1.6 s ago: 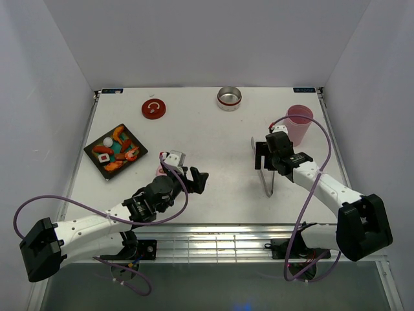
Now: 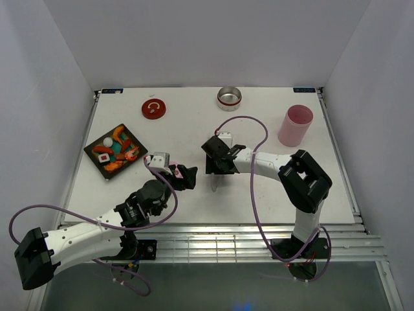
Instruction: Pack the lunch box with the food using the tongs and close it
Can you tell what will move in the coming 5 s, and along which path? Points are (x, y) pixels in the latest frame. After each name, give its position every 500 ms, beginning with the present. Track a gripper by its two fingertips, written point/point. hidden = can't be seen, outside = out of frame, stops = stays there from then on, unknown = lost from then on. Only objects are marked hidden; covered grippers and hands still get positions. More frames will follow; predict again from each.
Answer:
metal tongs: (217, 161) (217, 161) (217, 161) (217, 161) (217, 161) (217, 161) (216, 160) (212, 151) (207, 143) (207, 153) (208, 164)
robot's left gripper: (176, 165)/(196, 167) (183, 158)/(204, 159) (209, 161)/(229, 164) (207, 163)/(225, 166) (208, 164)/(225, 166) (207, 161)/(225, 163) (207, 160)/(224, 162) (206, 161)/(219, 164) (202, 141)/(215, 144) (203, 160)/(214, 163) (201, 165)/(214, 168)
robot's right gripper: (211, 170)/(225, 170) (222, 164)/(243, 163) (251, 166)/(272, 165) (252, 171)/(273, 168) (251, 172)/(272, 169) stops

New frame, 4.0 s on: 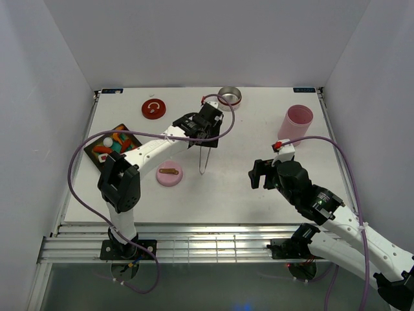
metal tongs: (206, 143) (207, 154) (208, 165) (207, 167) (206, 169) (206, 169) (205, 169) (189, 155) (162, 129) (147, 123) (139, 130)
robot's left gripper: (201, 141)/(214, 144) (203, 161)/(214, 164) (201, 165)/(214, 168) (199, 167)/(214, 170) (198, 169)/(215, 173) (195, 172)/(213, 176) (197, 173)/(210, 176) (203, 150)/(215, 153) (168, 130)/(179, 131) (120, 139)/(131, 136) (114, 148)/(125, 144)
robot's right gripper: (250, 172)/(270, 168) (249, 173)/(269, 169) (249, 173)/(269, 169) (249, 173)/(269, 169) (249, 174)/(270, 170) (249, 174)/(270, 170) (250, 174)/(270, 170) (250, 174)/(270, 170) (249, 176)/(269, 172) (244, 181)/(263, 175) (241, 184)/(259, 176)

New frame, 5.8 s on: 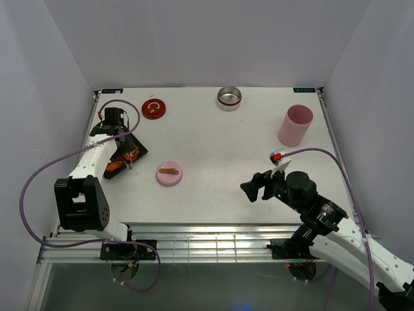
metal tongs: (125, 142) (121, 134) (116, 131) (111, 131) (108, 136) (107, 135) (108, 136) (109, 137) (111, 139) stops
robot's left gripper: (120, 155)/(130, 151) (120, 154)/(129, 149) (115, 137)/(126, 132) (105, 150)/(117, 144) (101, 156)/(113, 150) (102, 153)/(115, 146) (105, 154)/(117, 148) (107, 155)/(117, 150) (107, 156)/(118, 150) (111, 156)/(120, 151) (111, 154)/(118, 151)

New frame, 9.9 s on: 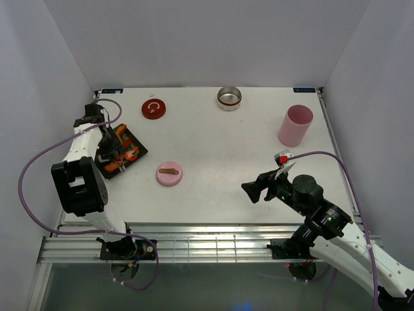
metal tongs: (113, 144) (108, 136) (104, 128) (115, 120) (125, 119) (124, 122) (124, 124) (124, 127) (125, 130) (125, 134) (125, 135)
robot's left gripper: (113, 158)/(121, 153) (110, 153)/(118, 149) (107, 149)/(117, 144) (111, 137)/(122, 133) (116, 135)/(128, 133) (115, 139)/(127, 138) (114, 141)/(125, 140) (113, 143)/(125, 142) (115, 144)/(127, 143) (119, 146)/(127, 145) (119, 146)/(125, 145)

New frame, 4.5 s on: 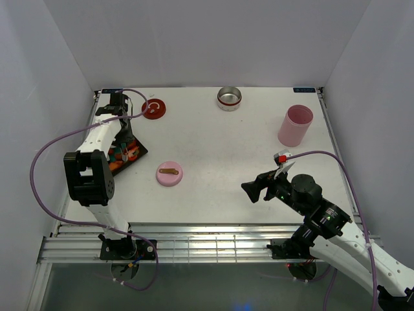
metal tongs: (125, 134) (125, 135) (124, 135) (122, 134) (117, 126) (113, 120) (111, 118) (113, 119) (115, 123) (117, 126) (117, 127)
robot's left gripper: (119, 146)/(126, 145) (119, 146)/(125, 145) (119, 148)/(124, 147) (118, 146)/(122, 146) (115, 145)/(120, 144) (107, 142)/(115, 138) (108, 139)/(117, 133) (111, 139)/(120, 133) (113, 143)/(122, 137) (116, 145)/(124, 139) (119, 144)/(125, 139)

